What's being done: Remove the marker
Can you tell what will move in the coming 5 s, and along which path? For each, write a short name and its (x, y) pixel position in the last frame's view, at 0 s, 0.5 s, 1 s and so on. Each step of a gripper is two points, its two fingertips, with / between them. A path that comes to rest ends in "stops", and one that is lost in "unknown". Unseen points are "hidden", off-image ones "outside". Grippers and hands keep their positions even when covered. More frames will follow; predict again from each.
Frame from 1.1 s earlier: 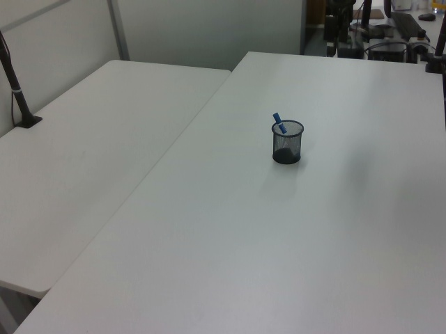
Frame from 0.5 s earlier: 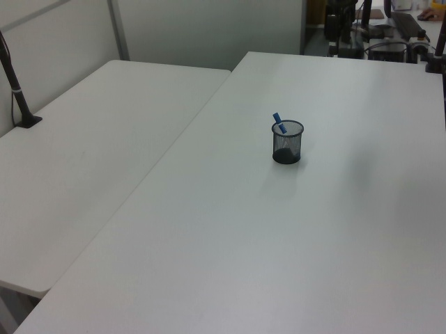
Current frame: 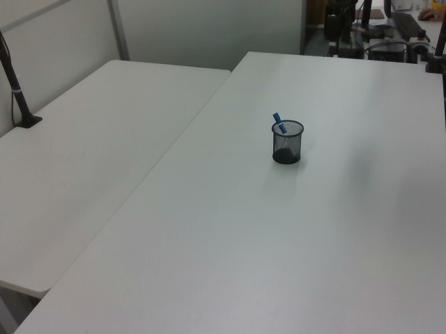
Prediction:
blue and white marker: (285, 134) (285, 134) (285, 134) (285, 134) (285, 134) (285, 134) (285, 134) (286, 134) (282, 116) (280, 92) (311, 92)
gripper: (345, 42)/(333, 54) (344, 41)/(333, 53) (345, 40)/(334, 52) (339, 47)/(329, 59) (307, 72)/(292, 84) (287, 95)/(277, 104) (281, 112)/(273, 119) (278, 116)/(273, 121) (275, 111)/(273, 114) (270, 64)/(267, 66) (301, 72)/(299, 74)

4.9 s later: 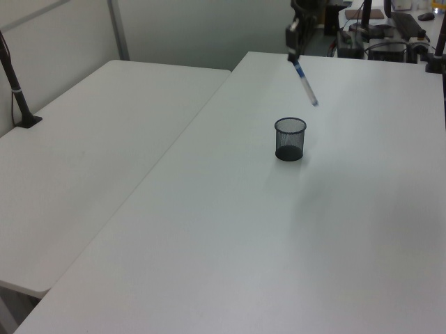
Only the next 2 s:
blue and white marker: (305, 82) (335, 134) (342, 177) (343, 192) (341, 195)
gripper: (295, 60)/(292, 62) (317, 116)/(316, 119) (320, 169)/(319, 173) (318, 184)/(317, 190) (307, 156)/(302, 175)

